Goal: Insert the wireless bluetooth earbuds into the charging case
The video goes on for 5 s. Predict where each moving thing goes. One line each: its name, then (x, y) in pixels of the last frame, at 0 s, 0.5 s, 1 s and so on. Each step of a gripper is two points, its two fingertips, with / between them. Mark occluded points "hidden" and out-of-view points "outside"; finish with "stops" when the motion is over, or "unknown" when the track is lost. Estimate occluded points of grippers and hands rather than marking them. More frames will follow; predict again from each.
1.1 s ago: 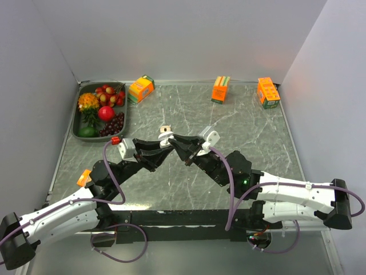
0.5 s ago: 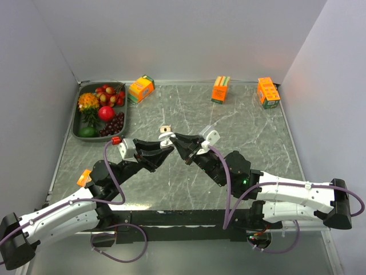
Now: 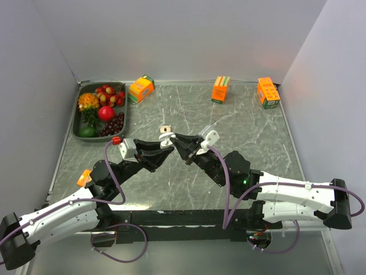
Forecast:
white charging case: (166, 140) (167, 139) (167, 139) (168, 141) (170, 145) (172, 149) (176, 148) (194, 137) (191, 131) stops
white earbud: (172, 137) (171, 140) (171, 140) (172, 142) (173, 144) hidden hidden hidden hidden hidden hidden
robot's left gripper: (170, 142)/(173, 147) (170, 142)/(173, 146) (170, 141)/(173, 146) (171, 143)/(173, 147) (172, 148)/(175, 152) (172, 149)/(175, 154) (176, 149)/(179, 153) (194, 142)/(197, 142) (191, 134)/(195, 133) (190, 135)/(197, 132) (184, 140)/(194, 137)
robot's right gripper: (171, 136)/(173, 134) (169, 139)/(176, 133) (165, 142)/(177, 131) (187, 98)/(196, 94) (168, 131)/(168, 131) (167, 142)/(167, 142) (184, 131)/(187, 130) (204, 137)/(208, 136) (208, 140)/(212, 139) stops

